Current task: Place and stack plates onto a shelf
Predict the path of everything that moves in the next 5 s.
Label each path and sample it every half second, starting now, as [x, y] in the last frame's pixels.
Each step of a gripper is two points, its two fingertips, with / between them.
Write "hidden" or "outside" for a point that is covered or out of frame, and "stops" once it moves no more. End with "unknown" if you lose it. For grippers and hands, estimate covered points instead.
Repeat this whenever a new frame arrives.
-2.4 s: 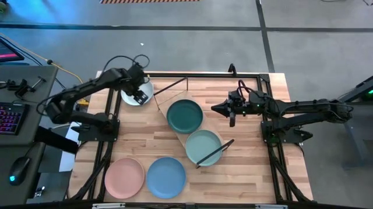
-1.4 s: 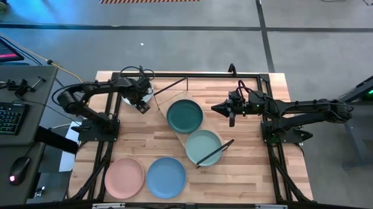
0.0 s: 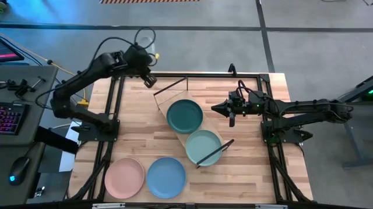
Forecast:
white plate: [146, 53] [188, 82] [191, 96] [193, 109] [187, 113] stops
robot's left gripper: [150, 70]/[150, 70] [181, 99]/[181, 99] [182, 120]/[182, 120] [181, 123]/[181, 123] [178, 126]/[178, 126] [178, 123]/[177, 126] [181, 112]/[182, 119] [178, 108]/[179, 114] [173, 111]/[173, 117] [169, 115]/[169, 122] [139, 149]/[139, 155]
robot's right gripper: [211, 108]/[211, 108] [211, 108]/[211, 108] [215, 106]/[215, 106] [226, 100]/[226, 100] [225, 101]/[225, 101] [224, 102]/[224, 102] [224, 101]/[224, 101] [224, 99]/[224, 99] [220, 99]/[220, 99] stops

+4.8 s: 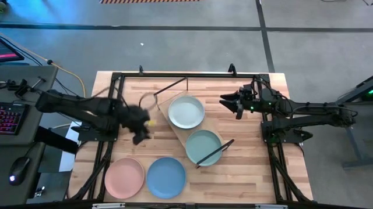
pink plate: [124, 178] [124, 178] [124, 178] [125, 178] [147, 163] [179, 131] [189, 114] stops
robot's left gripper: [150, 133]/[151, 138] [131, 157]/[130, 164] [131, 155]/[129, 162] [128, 162]/[128, 163] [137, 150]/[137, 150] [169, 114]/[169, 114] [175, 104]/[175, 104] [172, 101]/[173, 102] [175, 102]/[178, 104] [176, 99]/[180, 102] [175, 98]/[178, 102]

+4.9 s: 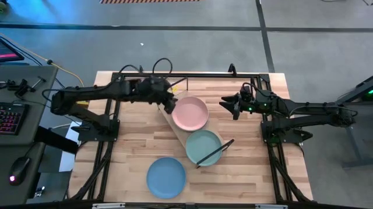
robot's left gripper: [174, 96]/[177, 99] [169, 102]/[169, 105] [166, 101]/[166, 104] stops
robot's right gripper: [219, 103]/[221, 99] [220, 99]/[221, 95] [219, 102]/[220, 99] [230, 154]/[230, 154] [230, 171]/[230, 171] [216, 173]/[216, 173] [213, 164]/[213, 164] [211, 159]/[211, 159] [211, 160]/[211, 160] [214, 157]/[214, 157] [212, 152]/[212, 152]

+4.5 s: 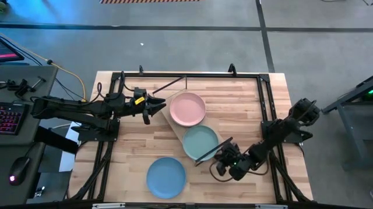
blue plate: [166, 178] [166, 178] [166, 178] [166, 178] [166, 178] [166, 178] [166, 178] [166, 178] [166, 178] [167, 169] [177, 127]
robot's left gripper: [165, 100]/[166, 104] [165, 100]/[166, 103] [165, 100]/[166, 103] [165, 99]/[166, 103] [165, 99]/[166, 103] [154, 137]/[155, 140] [148, 159]/[150, 162] [151, 161]/[154, 164] [152, 163]/[155, 165] [153, 166]/[153, 166] [161, 127]/[161, 127]
robot's right gripper: [214, 157]/[214, 157] [212, 152]/[212, 152] [228, 161]/[228, 161] [232, 120]/[232, 120] [224, 110]/[224, 110] stops

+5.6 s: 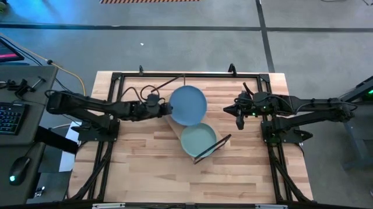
robot's left gripper: [172, 108]/[172, 108] [172, 108]/[172, 108] [171, 108]/[172, 107] [168, 106]/[171, 105] [166, 100]/[169, 100] [146, 85]/[145, 87] [155, 102]/[155, 102] [152, 102]/[152, 102] [145, 104]/[145, 104] [140, 104]/[140, 104] [144, 108]/[144, 108]
robot's right gripper: [224, 110]/[224, 110] [224, 110]/[224, 110] [224, 110]/[224, 110] [224, 110]/[224, 110] [222, 106]/[222, 106] [221, 98]/[221, 98] [220, 102]/[220, 102] stops

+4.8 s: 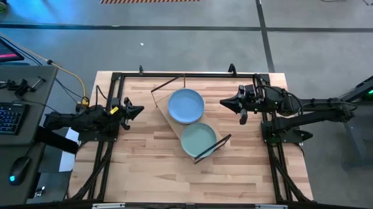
robot's left gripper: [144, 108]/[144, 108] [146, 112]/[146, 112] [146, 112]/[146, 112] [146, 112]/[146, 112] [146, 112]/[146, 112] [146, 112]/[146, 112] [146, 112]/[146, 112] [146, 114]/[146, 114] [147, 122]/[147, 122] stops
robot's right gripper: [220, 102]/[220, 102] [222, 105]/[222, 105] [240, 117]/[240, 117] [241, 119]/[241, 119] [236, 123]/[236, 123] [235, 125]/[235, 125] stops

